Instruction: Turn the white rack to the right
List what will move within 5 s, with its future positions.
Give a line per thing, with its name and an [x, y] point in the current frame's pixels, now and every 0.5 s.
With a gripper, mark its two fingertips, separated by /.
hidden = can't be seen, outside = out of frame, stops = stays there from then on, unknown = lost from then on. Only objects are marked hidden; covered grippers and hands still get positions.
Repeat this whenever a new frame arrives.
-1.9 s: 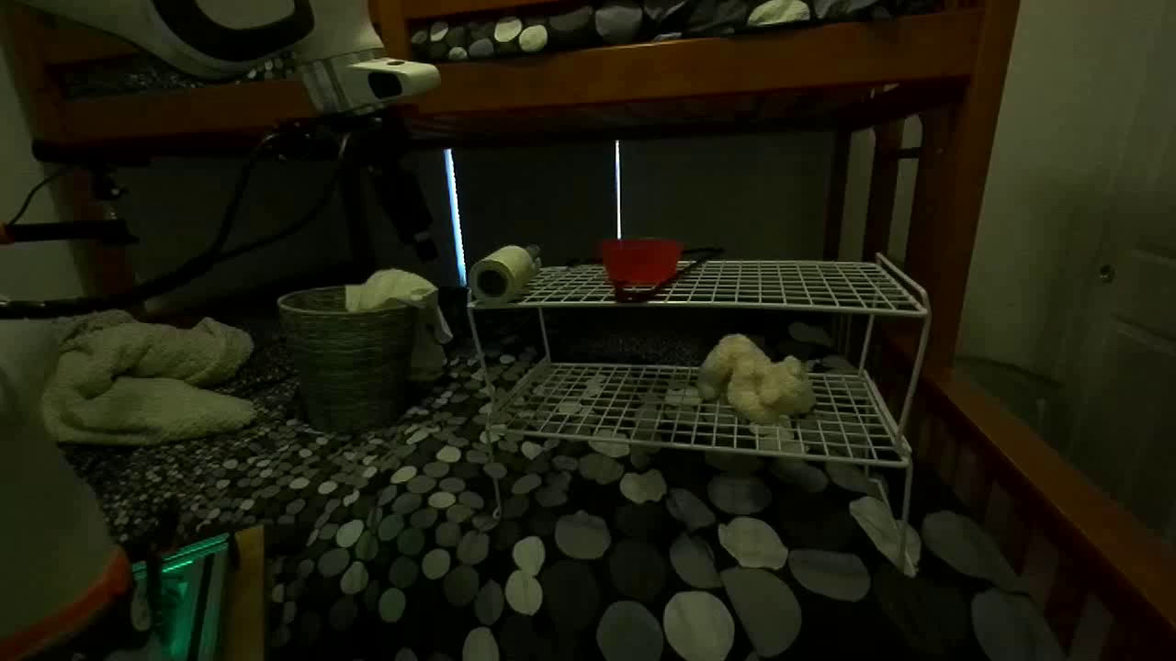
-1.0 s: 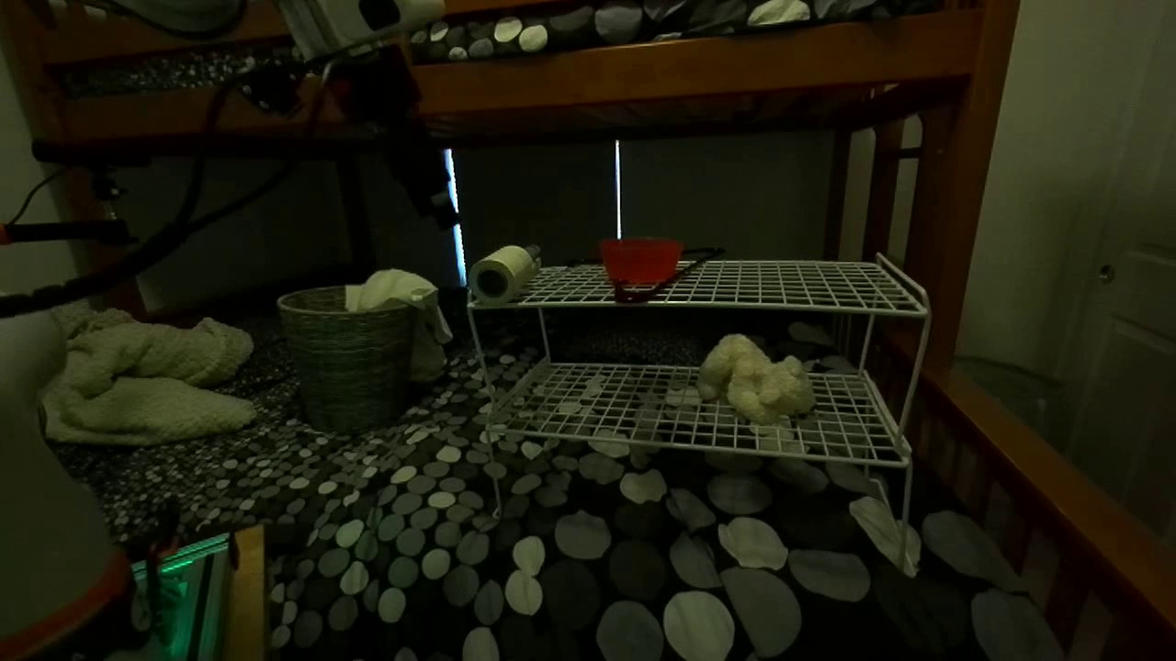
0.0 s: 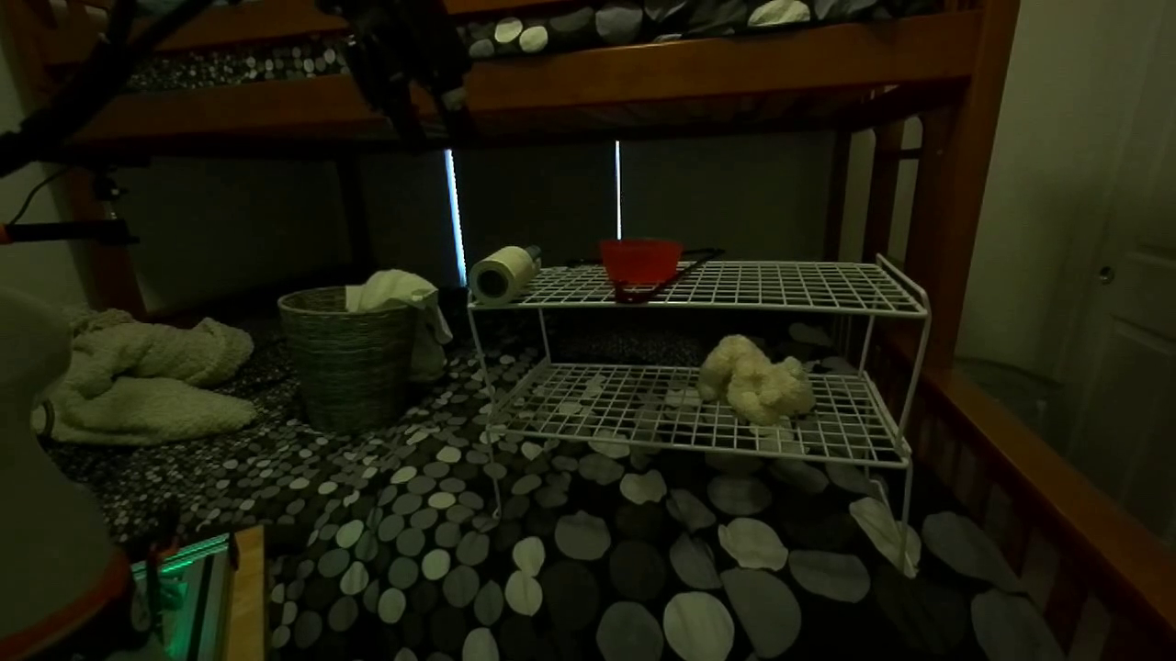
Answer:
gripper: [472, 144]/[427, 156] [472, 141]/[427, 154] [554, 180]/[489, 183] [677, 197]/[605, 202] [759, 198]/[687, 207] [751, 217]/[683, 226] [782, 248]/[716, 259] [775, 257]/[712, 269] [785, 263]/[721, 276] [782, 264]/[719, 275] [777, 259]/[712, 267]

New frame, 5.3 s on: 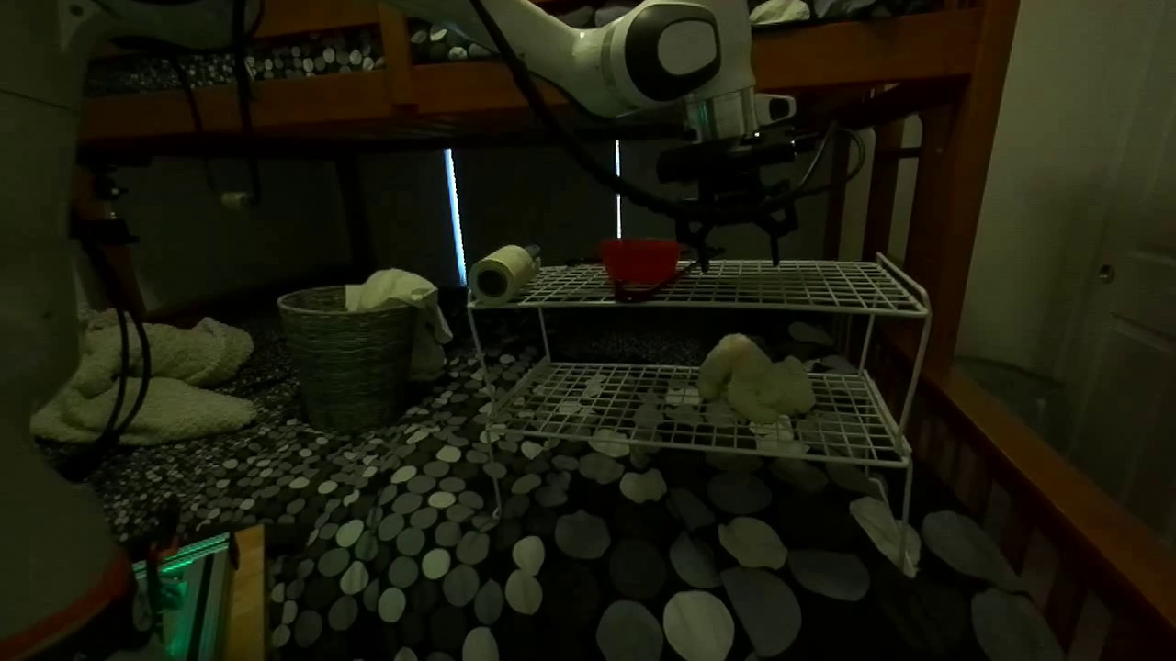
white wire rack: [698, 375] [698, 375] [697, 376] [696, 377] [693, 378] [693, 378] [693, 379] [692, 378] [683, 374] [674, 384] [673, 394]
lint roller: [503, 274] [504, 274] [505, 274] [503, 275] [494, 279] [494, 279] [495, 279] [494, 277] [487, 268] [482, 268] [479, 275]
red bowl: [639, 261] [643, 257] [646, 253] [645, 252] [627, 263] [627, 263] [628, 263] [626, 261] [612, 254] [604, 258] [605, 266]
black long-handled utensil: [665, 279] [665, 278] [665, 278] [663, 279] [656, 285] [656, 285] [657, 285] [656, 283] [641, 275] [633, 278] [636, 286]
white plush bear: [755, 380] [755, 380] [754, 380] [753, 381] [750, 384] [750, 384] [751, 385] [750, 384] [737, 380] [724, 393] [724, 407]
gripper: [775, 263]/[710, 271] [772, 267]/[709, 274] [781, 280]/[717, 285] [766, 275]/[704, 281] [759, 284]/[715, 287] [767, 284]/[702, 289] [758, 290]/[715, 294] [759, 290]/[716, 293] [742, 277]/[698, 274] [740, 253]/[696, 247] [769, 237]/[710, 241]

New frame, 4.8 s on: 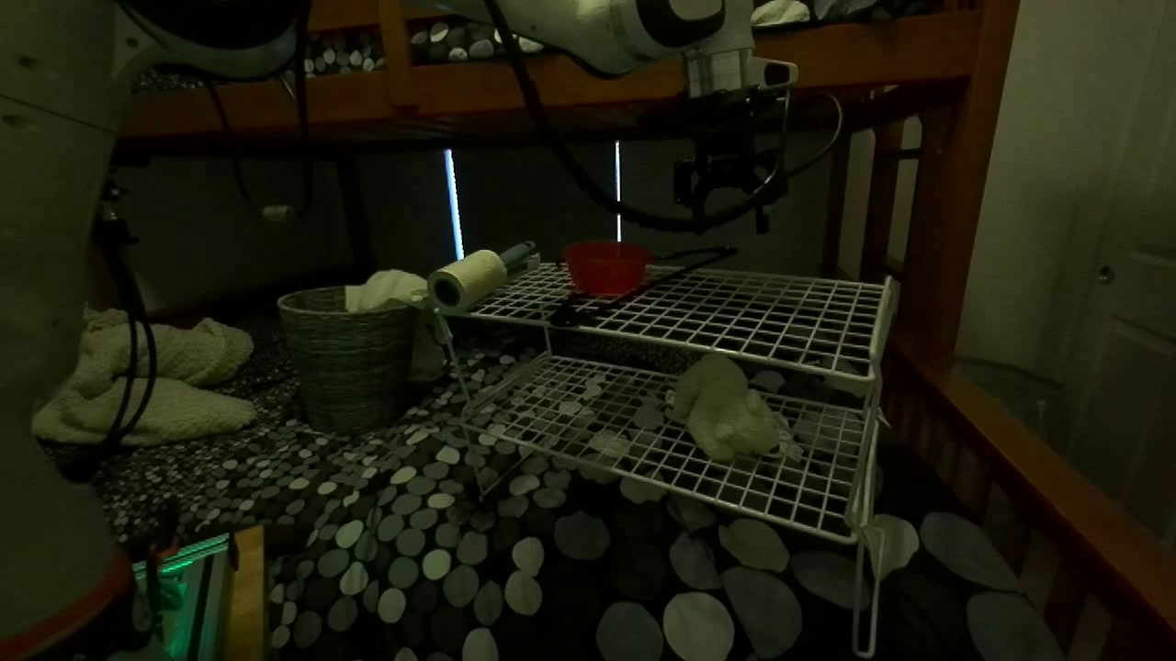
gripper: [764, 231]/[705, 233] [754, 260]/[692, 258] [777, 253]/[707, 256] [778, 257]/[710, 261] [757, 267]/[691, 268] [752, 295]/[687, 293] [747, 299]/[684, 297] [736, 303]/[673, 298] [734, 318]/[669, 312] [741, 321]/[676, 316] [721, 330]/[682, 325]

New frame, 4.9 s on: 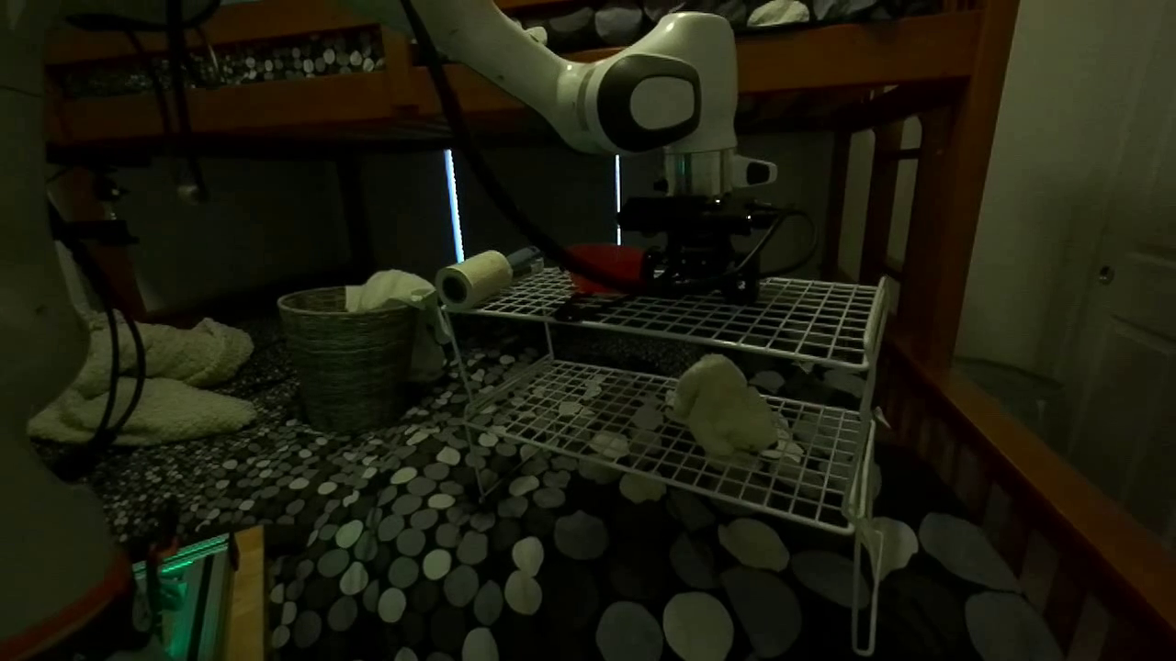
white wire rack: [674, 391] [673, 392] [675, 383] [682, 364] [708, 372] [734, 380] [750, 382] [753, 404] [768, 414] [797, 373] [821, 333]
lint roller: [485, 277] [482, 273] [489, 262] [506, 231] [539, 224] [572, 216] [599, 213] [642, 220] [672, 222] [710, 192] [737, 170]
red bowl: [608, 268] [607, 264] [611, 255] [621, 229] [648, 228] [673, 226] [687, 226] [720, 240] [766, 252] [822, 210] [859, 170]
black long-handled utensil: [638, 288] [636, 286] [638, 277] [645, 253] [671, 250] [695, 248] [706, 248] [742, 262] [788, 275] [849, 233] [889, 193]
white plush bear: [724, 406] [724, 407] [725, 399] [721, 377] [736, 382] [749, 388] [746, 389] [732, 406] [746, 416] [780, 372] [810, 330]
gripper: [725, 329]/[679, 325] [720, 329]/[686, 321] [723, 322]/[690, 313] [723, 299]/[692, 289] [738, 317]/[707, 307] [757, 308]/[728, 296] [750, 309]/[727, 296] [742, 314]/[728, 302] [768, 332]/[755, 318] [793, 276]/[783, 264] [801, 234]/[797, 223]

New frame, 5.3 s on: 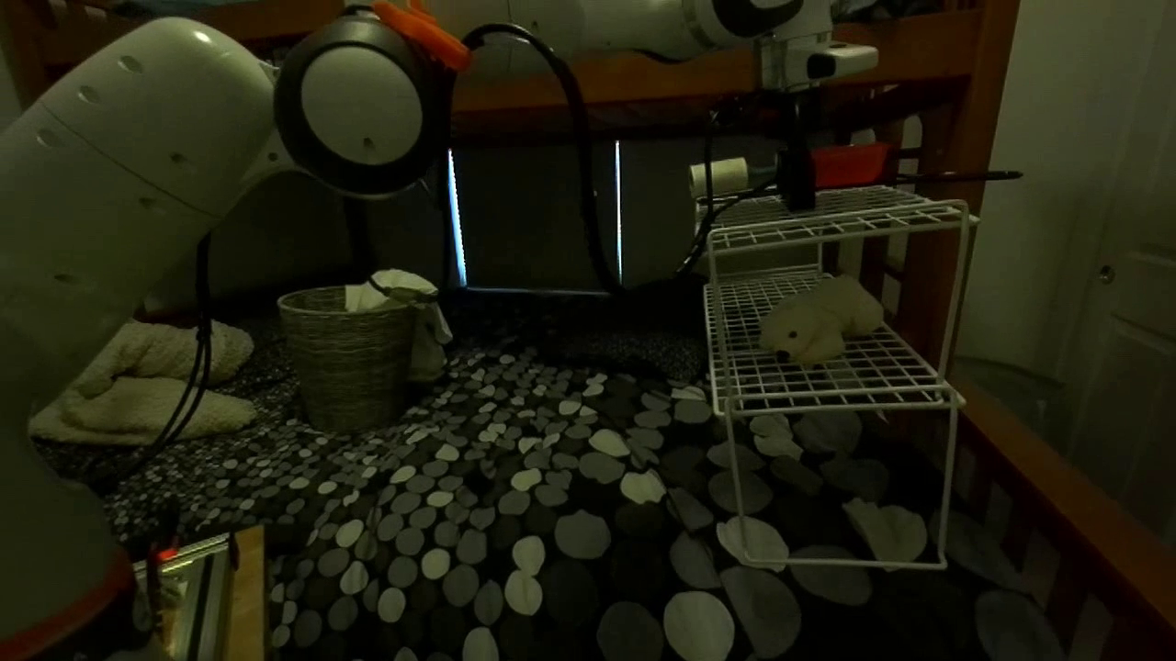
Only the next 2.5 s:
white wire rack: [823, 321] [821, 347] [815, 367] [808, 385] [802, 377] [796, 384]
lint roller: [731, 176] [730, 200] [731, 215] [734, 227] stops
red bowl: [847, 165] [842, 196] [840, 218] [838, 238] [842, 233] [836, 241]
black long-handled utensil: [873, 184] [864, 215] [859, 239] [855, 260] stops
white plush bear: [820, 319] [814, 345] [808, 365] [801, 383] stops
gripper: [800, 235]/[794, 226] [797, 264]/[791, 254] [796, 270]/[789, 261] [790, 305]/[786, 294] [789, 292]/[787, 276] [793, 234]/[792, 210]

